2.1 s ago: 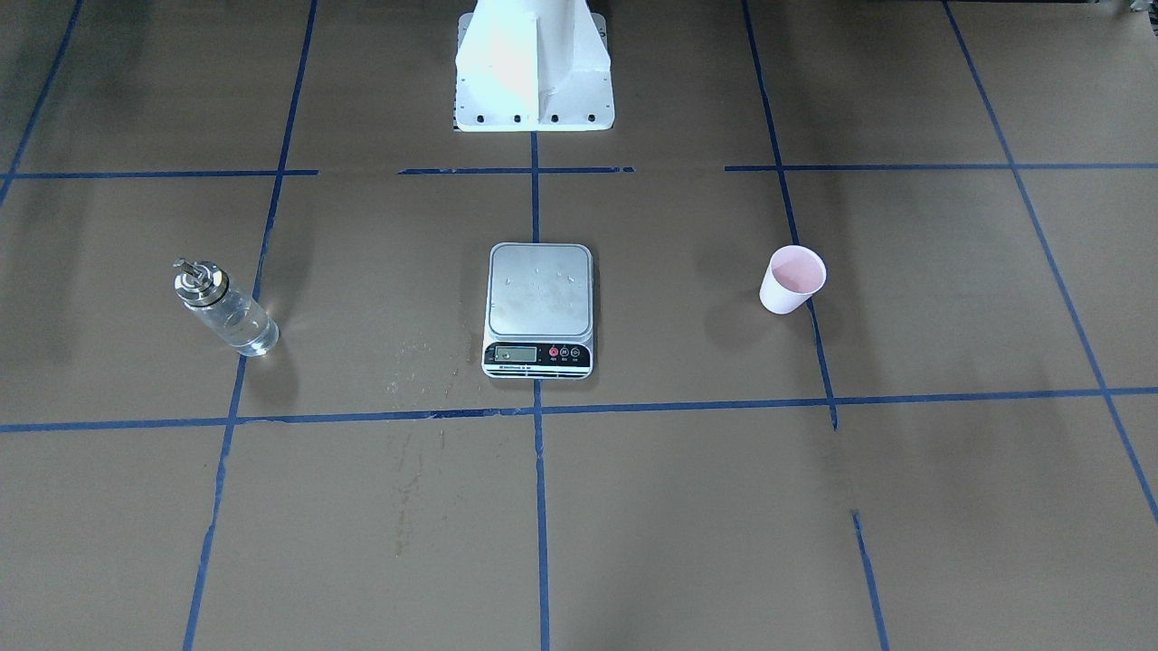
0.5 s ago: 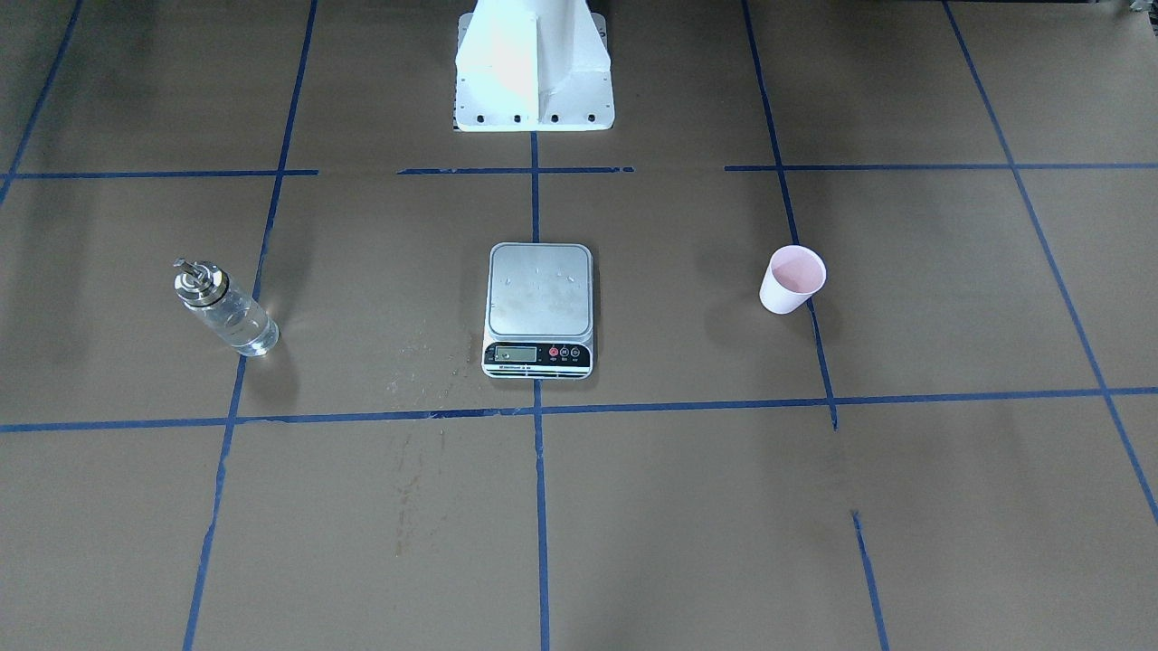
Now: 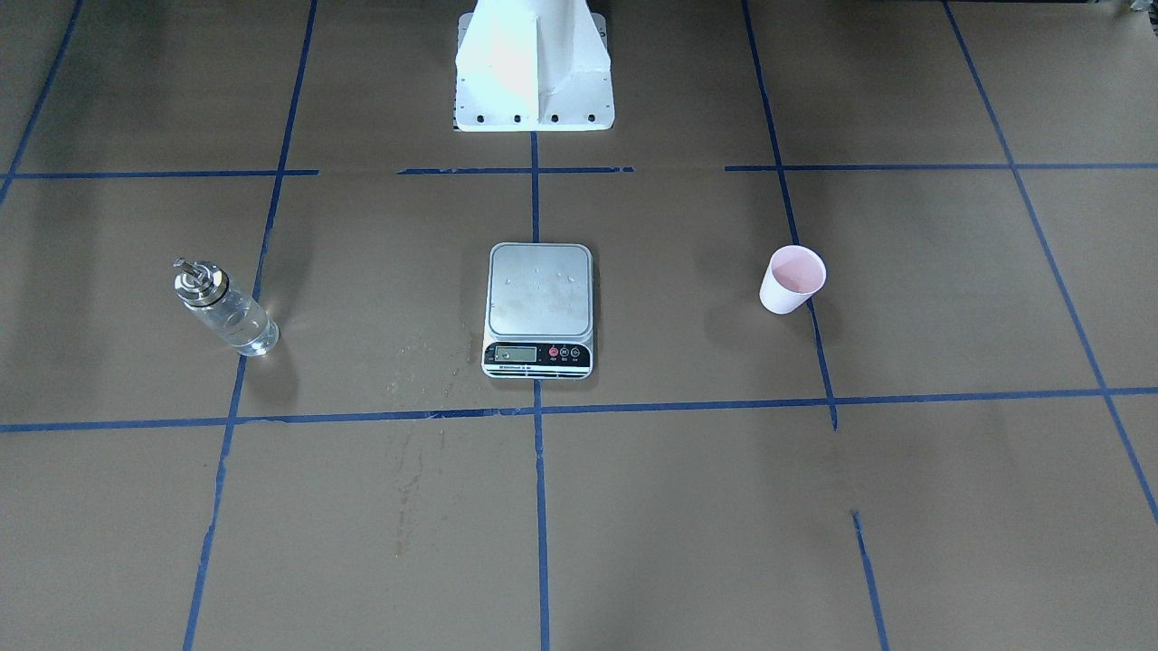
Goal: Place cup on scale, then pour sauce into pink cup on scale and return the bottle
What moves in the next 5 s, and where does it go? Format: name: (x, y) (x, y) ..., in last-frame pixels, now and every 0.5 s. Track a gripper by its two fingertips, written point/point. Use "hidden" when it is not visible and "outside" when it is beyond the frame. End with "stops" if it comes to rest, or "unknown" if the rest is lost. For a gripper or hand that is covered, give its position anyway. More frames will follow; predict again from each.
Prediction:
pink cup: (793, 278) (793, 278) (793, 278) (793, 278) (793, 278) (791, 278) (788, 278) (784, 277) (728, 271) (643, 270) (559, 270)
robot's left gripper: outside outside/(1133, 191) (1070, 235)/(1014, 219) (952, 255)/(895, 251) (874, 263)/(816, 262) (857, 267)/(800, 267) (845, 272)/(795, 272) (809, 276)/(806, 276) (765, 266)/(763, 266) (635, 253)/(633, 253) (572, 257)/(570, 258)

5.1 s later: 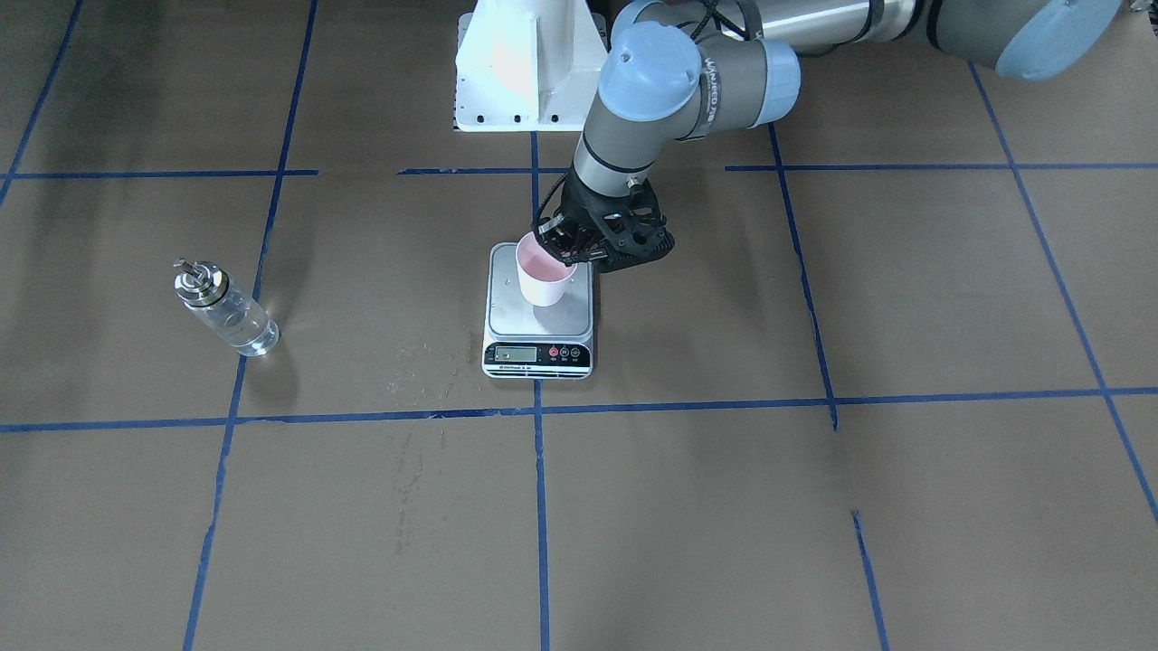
robot's left gripper: (567, 260)/(565, 261) (560, 266)/(558, 267) (561, 260)/(544, 263) (563, 246)/(529, 251) (572, 251)/(539, 256) (611, 254)/(577, 256) (683, 239)/(647, 237) (726, 244)/(688, 241) (739, 243)/(702, 241) (752, 240)/(714, 239) (756, 237)/(718, 236)
robot's right gripper: outside outside (16, 220)/outside (129, 195)/(71, 224) (245, 174)/(184, 200) (270, 190)/(208, 208) (276, 226)/(209, 235) (279, 242)/(211, 246) (269, 257)/(199, 257) (264, 266)/(194, 263) (274, 272)/(204, 270)

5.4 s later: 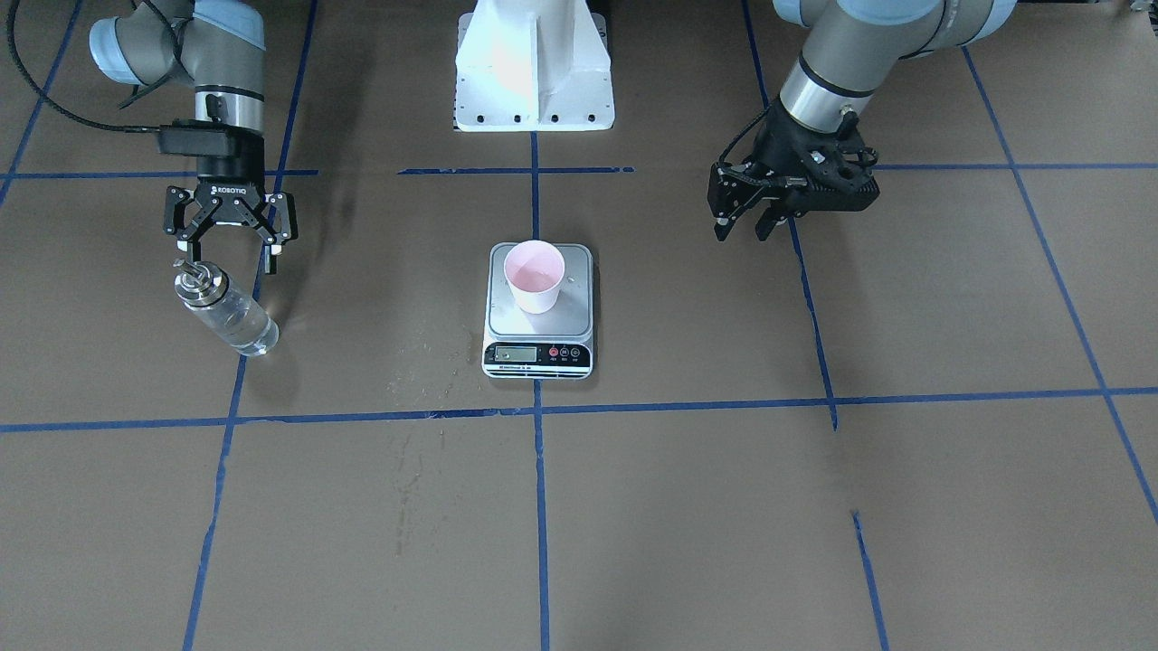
clear glass bottle with metal spout: (228, 309) (228, 309) (228, 309) (228, 309) (228, 309) (228, 309) (228, 309) (233, 308) (241, 307) (301, 292) (361, 276)
robot's left gripper: (757, 235)/(720, 234) (759, 233)/(720, 233) (759, 233)/(720, 233) (760, 233)/(720, 232) (760, 231)/(720, 231) (760, 231)/(720, 231) (761, 231)/(720, 231) (761, 229)/(721, 229) (764, 219)/(722, 220) (765, 212)/(722, 211) (803, 201)/(759, 198)
robot's right gripper: (273, 275)/(203, 272) (269, 279)/(199, 275) (265, 285)/(194, 281) (270, 293)/(199, 289) (264, 300)/(193, 295) (267, 308)/(195, 303) (266, 316)/(194, 310) (272, 328)/(206, 326) (277, 334)/(227, 336) (297, 333)/(243, 336) (376, 322)/(319, 319)

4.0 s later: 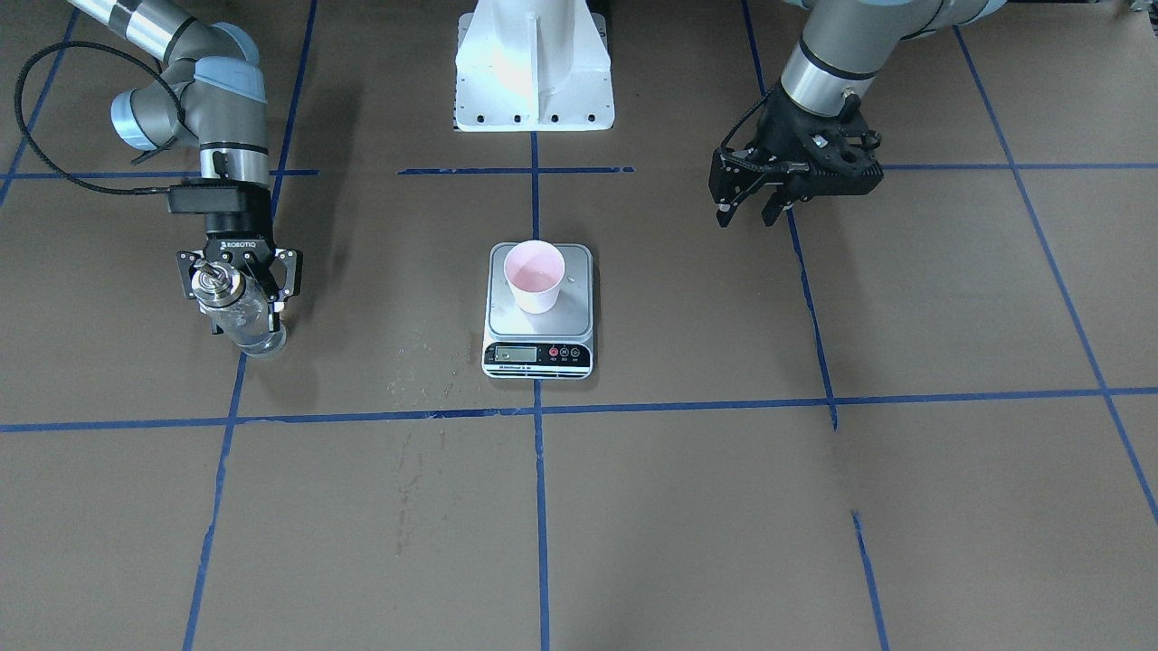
clear glass bottle with metal spout: (239, 307) (299, 292) (359, 277) (388, 268) stops
robot's left gripper: (764, 219)/(722, 220) (764, 212)/(722, 212) (800, 201)/(757, 199) (873, 201)/(827, 198) (887, 199)/(841, 196) (912, 200)/(863, 194) stops
robot's right gripper: (277, 334)/(227, 335) (296, 333)/(242, 336) (372, 324)/(316, 321) (417, 295)/(366, 290) (394, 297)/(362, 284) (387, 297)/(371, 282) (389, 296)/(385, 281) (391, 295)/(395, 279) (389, 296)/(394, 279) (385, 297)/(390, 280) (391, 302)/(375, 284)

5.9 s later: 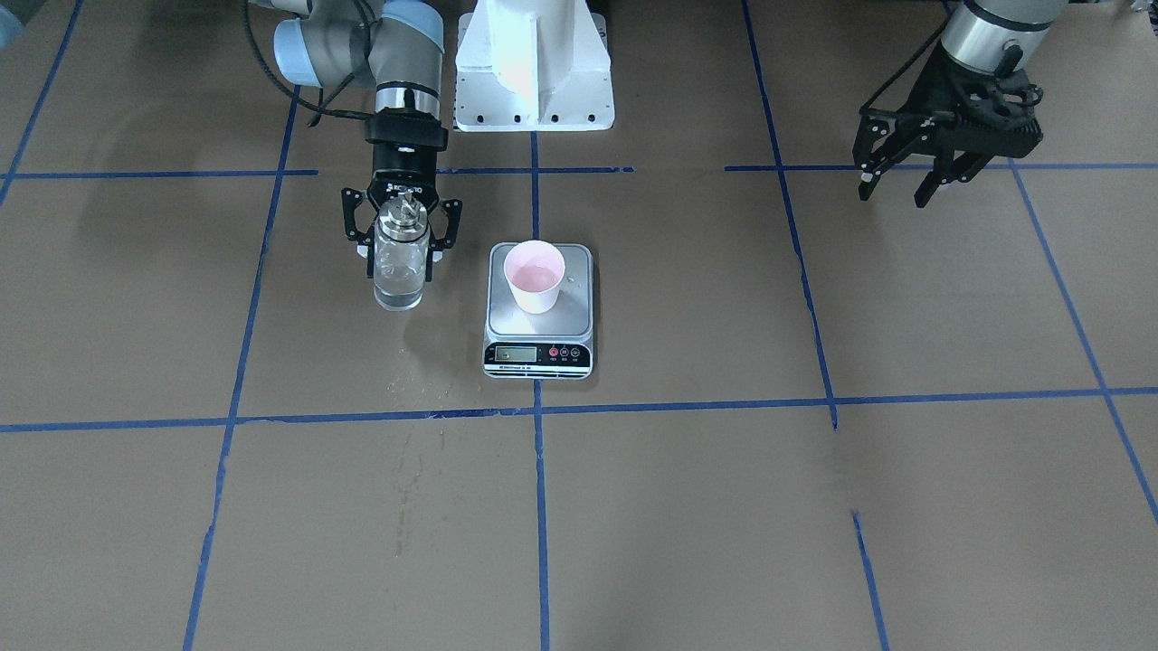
clear glass bottle with metal spout: (400, 251) (314, 258) (281, 263) (253, 267) (239, 270) (243, 272) (248, 273) stops
robot's right gripper: (427, 283)/(377, 280) (347, 290)/(296, 288) (280, 293)/(232, 290) (271, 297)/(223, 294) (273, 302)/(226, 299) (277, 302)/(231, 299) (280, 301)/(234, 298) (288, 297)/(234, 293) (298, 286)/(233, 283) (294, 258)/(231, 260) (286, 239)/(224, 244)

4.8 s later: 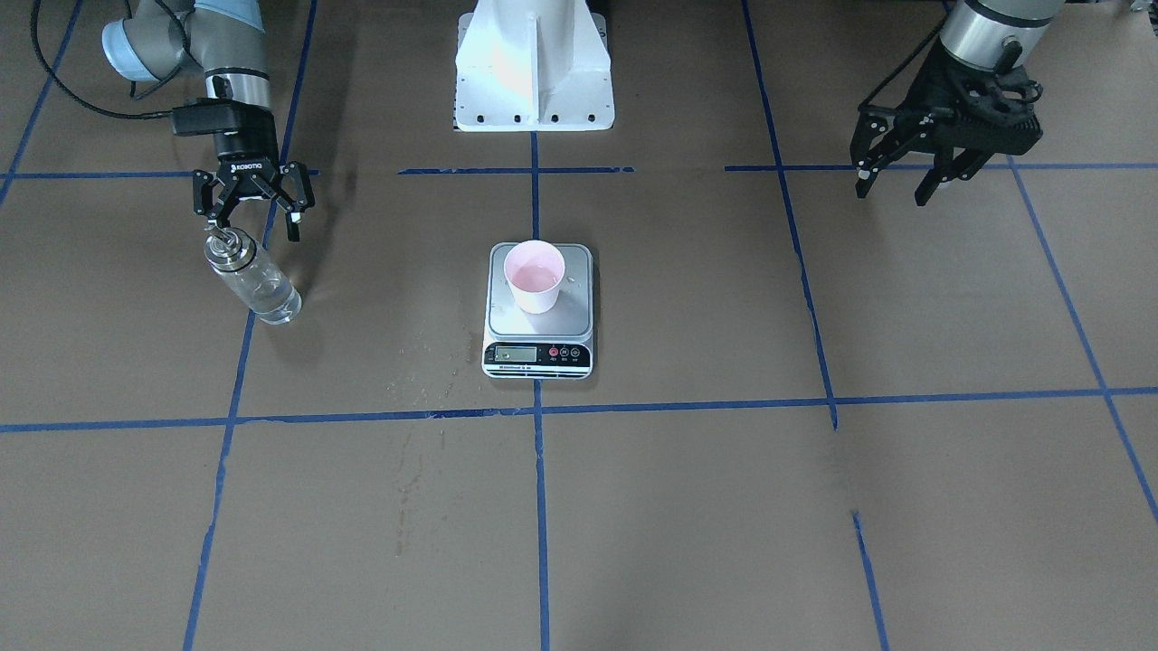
robot's left gripper: (916, 201)/(862, 193) (917, 202)/(863, 195) (925, 209)/(869, 201) (984, 242)/(927, 231) (1089, 269)/(1021, 252) outside/(1083, 249) outside/(1142, 238) outside/(1147, 243) outside/(1155, 232) outside outside
robot's right gripper: (296, 243)/(235, 248) (250, 232)/(187, 238) (212, 238)/(149, 242) (166, 265)/(98, 264) (91, 286)/(15, 286) outside outside outside outside outside outside

